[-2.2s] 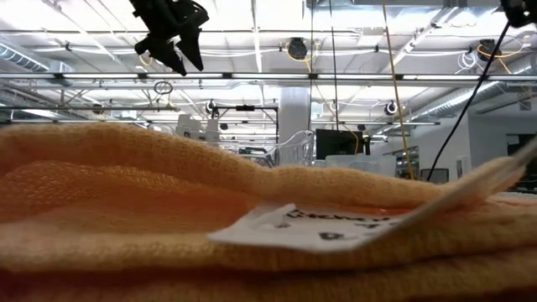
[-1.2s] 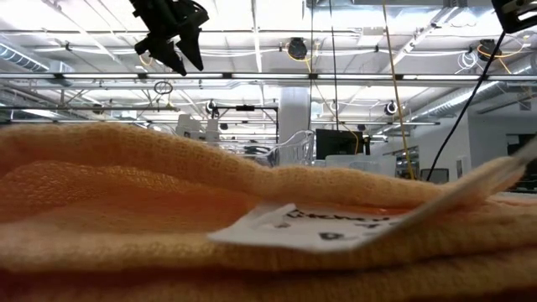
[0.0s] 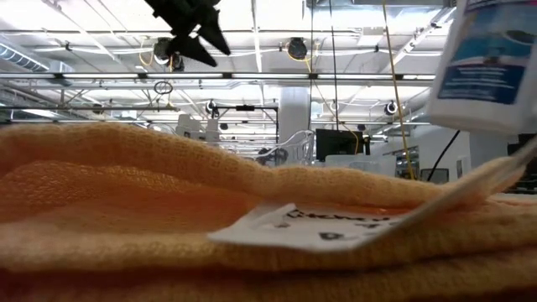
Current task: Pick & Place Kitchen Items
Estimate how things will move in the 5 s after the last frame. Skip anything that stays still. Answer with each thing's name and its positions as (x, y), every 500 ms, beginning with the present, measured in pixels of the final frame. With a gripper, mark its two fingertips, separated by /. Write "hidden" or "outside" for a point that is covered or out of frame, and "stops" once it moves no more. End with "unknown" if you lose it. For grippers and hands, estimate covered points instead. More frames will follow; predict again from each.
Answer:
white plastic cleaner bottle: (487, 52) (466, 32) (395, 34) (332, 31) (318, 30) (320, 26) (325, 19) (328, 19) (328, 24) (324, 42) (321, 53)
robot's left gripper: (217, 67)/(229, 57) (286, 38)/(284, 15) (338, 31)/outside (339, 24)/outside (338, 20)/(332, 4) (336, 24)/(335, 15) (337, 10)/(339, 2) (341, 7)/outside (341, 12)/(344, 4) (310, 27)/(321, 2) (296, 20)/outside
robot's right gripper: outside outside outside outside outside (369, 4)/(363, 10) (352, 29)/(351, 38) (320, 35)/(317, 47) (314, 38)/(313, 43) (314, 79)/(313, 82) (313, 95)/(312, 98)

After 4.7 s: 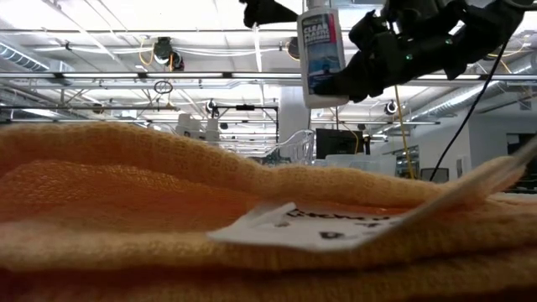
white plastic cleaner bottle: (321, 53) (321, 54) (321, 55) (321, 55) (297, 51) (267, 55) (221, 90) (207, 113) (205, 122) (205, 112) (201, 112)
robot's left gripper: (298, 19)/outside (296, 19)/outside (308, 29)/(317, 6) (312, 21)/(318, 1) (316, 15)/(318, 7) (261, 13)/(266, 9) (224, 62)/(231, 61) (208, 79)/(215, 78) (206, 90)/(214, 89) (204, 78)/(211, 76) (199, 78)/(207, 76)
robot's right gripper: (313, 93)/(312, 95) (313, 95)/(312, 97) (314, 95)/(312, 97) (314, 95)/(313, 98) (314, 95)/(313, 98) (318, 89)/(317, 96) (329, 73)/(327, 83) stops

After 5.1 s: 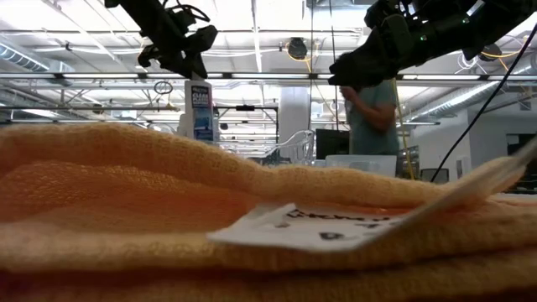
white plastic cleaner bottle: (200, 112) (203, 126) (204, 139) (204, 144) (202, 145) (199, 146) stops
robot's left gripper: (197, 79)/(205, 77) (202, 94)/(210, 93) (207, 109)/(215, 109) (206, 114)/(215, 114) (205, 119)/(213, 119) (202, 122)/(217, 122) (200, 99)/(215, 98) (181, 93)/(196, 90) (181, 104)/(194, 98) stops
robot's right gripper: (329, 73)/(327, 83) (329, 73)/(327, 83) (329, 73)/(327, 83) (329, 73)/(327, 83) (329, 73)/(327, 84) (329, 73)/(327, 84) (329, 74)/(327, 84) (332, 82)/(328, 87) (370, 162)/(359, 161) (387, 205)/(375, 201) (387, 180)/(361, 172)

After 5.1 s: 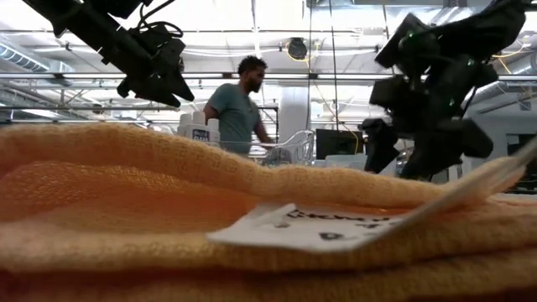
blue sponge: hidden hidden hidden (366, 114) (336, 78) (324, 58) (328, 53) (326, 56) (315, 57) (304, 55) (312, 52)
robot's left gripper: (182, 104)/(195, 98) (182, 104)/(195, 98) (182, 104)/(195, 98) (200, 90)/(210, 78) (262, 47)/(268, 27) (306, 53)/(318, 34) (305, 57)/(317, 39) (307, 51)/(316, 37) (294, 53)/(295, 53) (290, 53)/(290, 52) (295, 46)/(295, 46)
robot's right gripper: (390, 193)/(362, 182) (391, 222)/(369, 212) (378, 208)/(375, 206) (356, 123)/(356, 122) (322, 72)/(322, 71) (314, 71)/(314, 70) (315, 56)/(315, 55) (313, 57)/(314, 56) (319, 59)/(321, 56) (349, 42)/(355, 47) (335, 50)/(334, 63)

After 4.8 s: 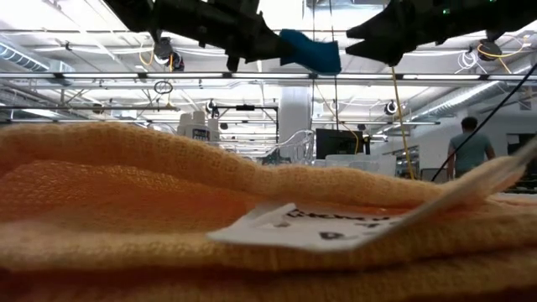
blue sponge: (310, 52) (314, 52) (318, 51) (337, 92) (350, 140) (354, 163) hidden hidden hidden hidden hidden
robot's left gripper: (292, 51)/(293, 50) (295, 48)/(295, 47) (292, 54)/(294, 51) (248, 79)/(262, 74) (249, 82)/(263, 75) (249, 82)/(264, 75) (249, 82)/(264, 75) (248, 84)/(262, 78) stops
robot's right gripper: (346, 38)/(345, 52) (326, 42)/(321, 57) (322, 50)/(322, 51) (346, 94)/(346, 94) (354, 138)/(354, 138) (349, 150)/(351, 149) (338, 148)/(348, 145) (331, 124)/(340, 123) (350, 59)/(333, 75) (454, 132)/(422, 138) (429, 201)/(426, 201)

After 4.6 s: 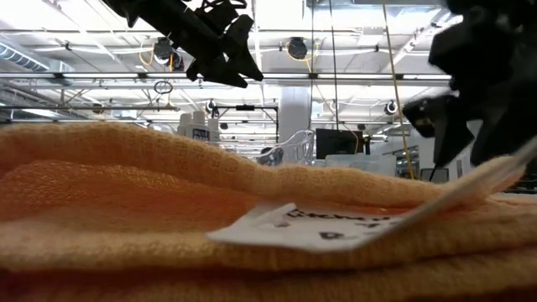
blue sponge: hidden hidden hidden hidden hidden hidden hidden (387, 161) (357, 128) (343, 113) (342, 127)
robot's right gripper: (461, 162)/(434, 164) (421, 203)/(420, 203) (375, 159)/(374, 158) (397, 176)/(389, 175) (397, 207)/(389, 206) (398, 211)/(393, 211) (390, 198)/(390, 198) (387, 160)/(387, 160) (362, 116)/(362, 116) (353, 103)/(353, 103) (346, 137)/(346, 137)

